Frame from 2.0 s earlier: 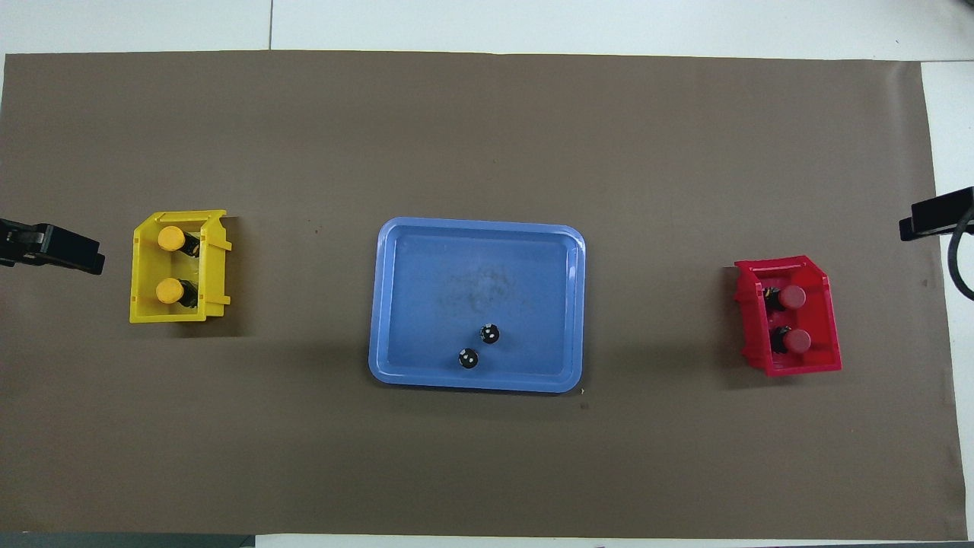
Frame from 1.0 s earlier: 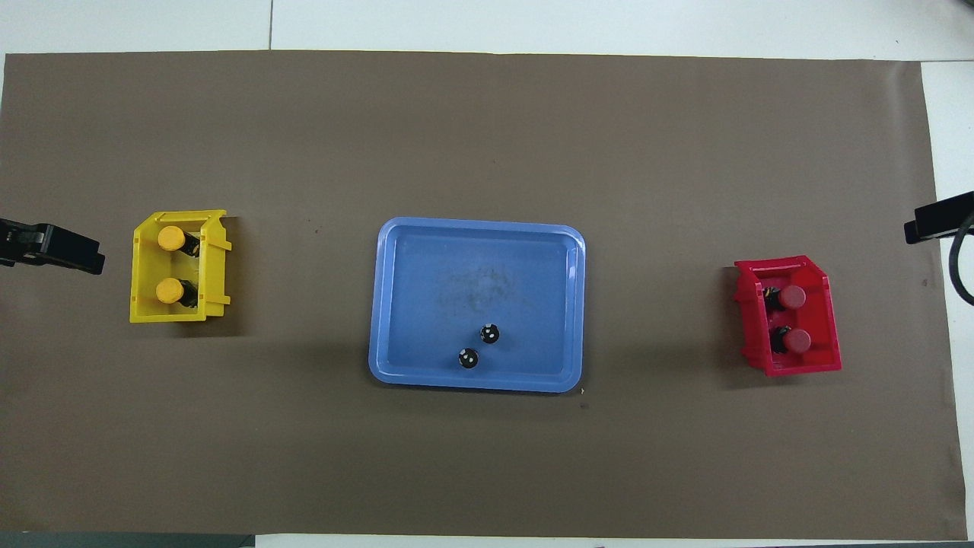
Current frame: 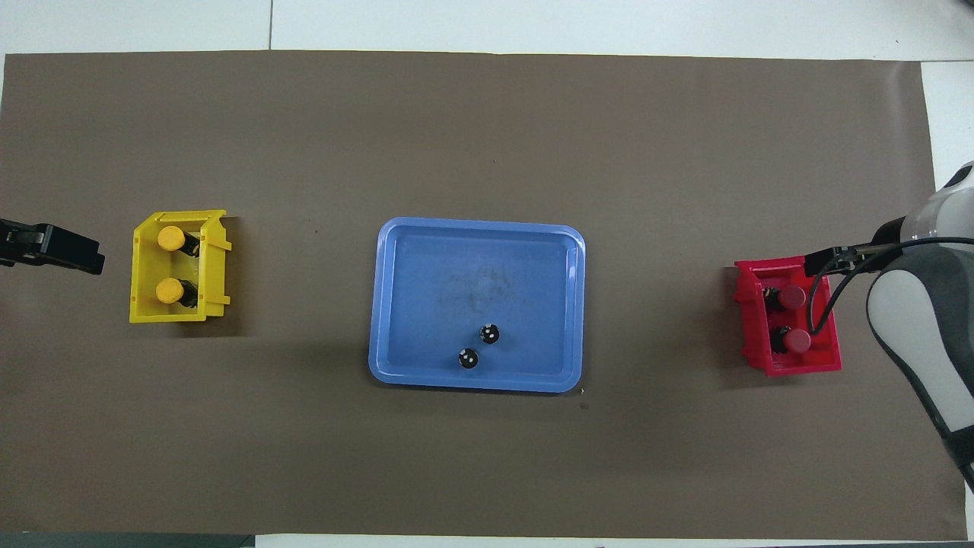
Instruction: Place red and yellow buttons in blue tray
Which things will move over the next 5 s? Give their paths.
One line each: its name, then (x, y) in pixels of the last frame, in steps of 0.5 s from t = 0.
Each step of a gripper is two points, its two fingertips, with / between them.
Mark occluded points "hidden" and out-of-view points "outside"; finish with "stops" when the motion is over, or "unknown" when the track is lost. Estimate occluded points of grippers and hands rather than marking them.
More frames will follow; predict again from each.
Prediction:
red push button: (787, 297) (787, 297) (787, 297) (787, 297) (787, 297) (787, 297) (788, 285) (792, 253) (663, 222) hidden hidden
robot's left gripper: (92, 263)/(9, 257) (92, 263)/(9, 257) (92, 263)/(9, 257) (92, 263)/(9, 257) (84, 265)/(1, 261) (74, 262)/outside (110, 269)/(43, 272) (124, 279)/(60, 282) (153, 287)/(102, 289) (170, 283)/(122, 285) (182, 287)/(137, 288)
robot's right gripper: (871, 263)/(811, 268) (839, 267)/(792, 272) (820, 272)/(775, 277) (817, 278)/(774, 283) (811, 284)/(770, 288) (806, 289)/(769, 293) (797, 292)/(773, 295) (819, 266)/(792, 270) (682, 209)/(653, 209) (534, 254)/(508, 252) (512, 256)/(487, 254)

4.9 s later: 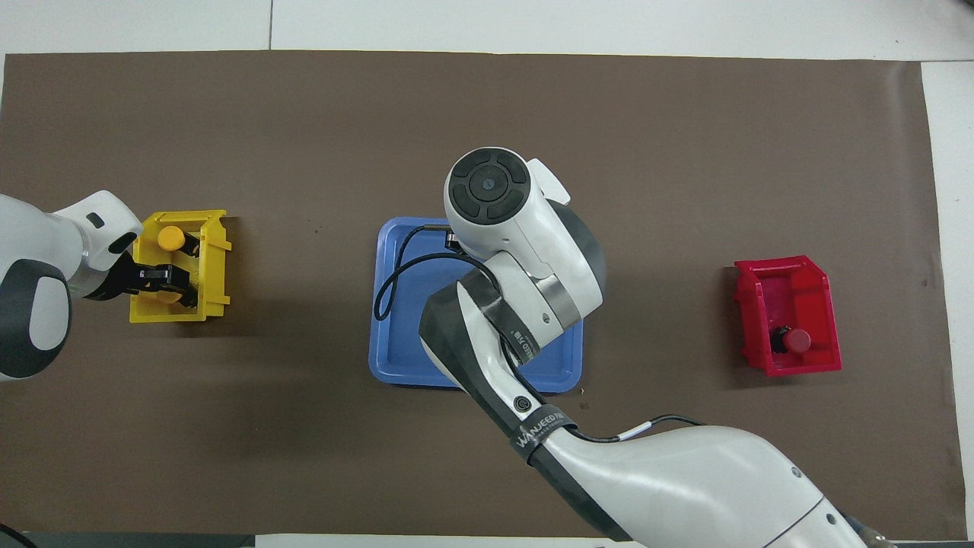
red push button: (791, 341) (791, 341) (791, 341) hidden (791, 341) (791, 341) (791, 341) (791, 341) (791, 341) (793, 323) (747, 285)
yellow push button: (175, 291) (168, 280) (156, 262) (353, 288) (430, 278) (440, 266) stops
robot's left gripper: (182, 286)/(136, 287) (174, 286)/(149, 286) (151, 255)/(120, 254) (363, 281)/(335, 285) (429, 269)/(403, 274) (439, 257)/(415, 262) (449, 254)/(417, 260) (443, 255)/(389, 265) (301, 253)/(233, 254) (78, 246)/(7, 239) (108, 227)/(62, 224)
robot's right gripper: (513, 257)/(488, 254) (510, 262)/(486, 260) (518, 255)/(478, 251) (712, 246)/(665, 246) (827, 310)/(784, 315) (826, 320)/(786, 328) (815, 325)/(777, 333) (811, 332)/(775, 339) (805, 336)/(776, 342) (817, 322)/(793, 328) (696, 268)/(667, 271)

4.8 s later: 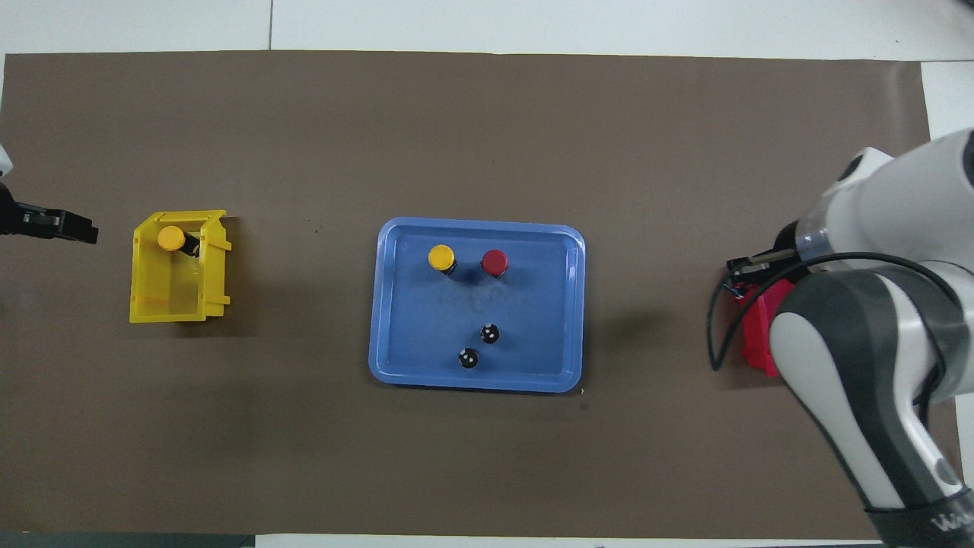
red push button: (747, 285) hidden hidden hidden (548, 272) stops
yellow push button: (178, 241) (178, 241) (178, 241) (178, 241) (178, 241) (166, 237) (238, 235) (337, 246) (379, 252) (396, 260) (407, 268)
robot's left gripper: (89, 233)/(39, 229) (152, 221)/(109, 219) (169, 231)/(128, 229) (180, 235)/(139, 233) (186, 238)/(156, 237) (167, 233)/(141, 233) (238, 219)/(210, 224) (354, 240)/(328, 246) (388, 241)/(363, 244) (408, 251)/(384, 253) (417, 258)/(386, 262)
robot's right gripper: (763, 274)/(734, 280) (590, 272)/(563, 272) (567, 277)/(542, 277) (562, 274)/(538, 274) (592, 265)/(537, 263) (783, 243)/(711, 229) outside/(897, 247) outside/(905, 254) outside/(911, 254) stops

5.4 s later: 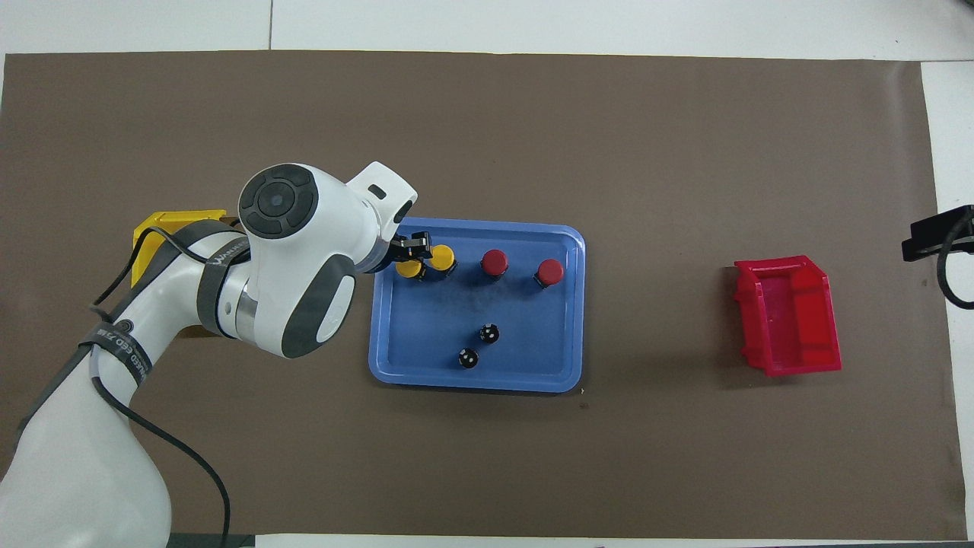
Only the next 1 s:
robot's left gripper: (416, 253)/(376, 258) (354, 260)/(290, 264) (209, 236)/(138, 233)

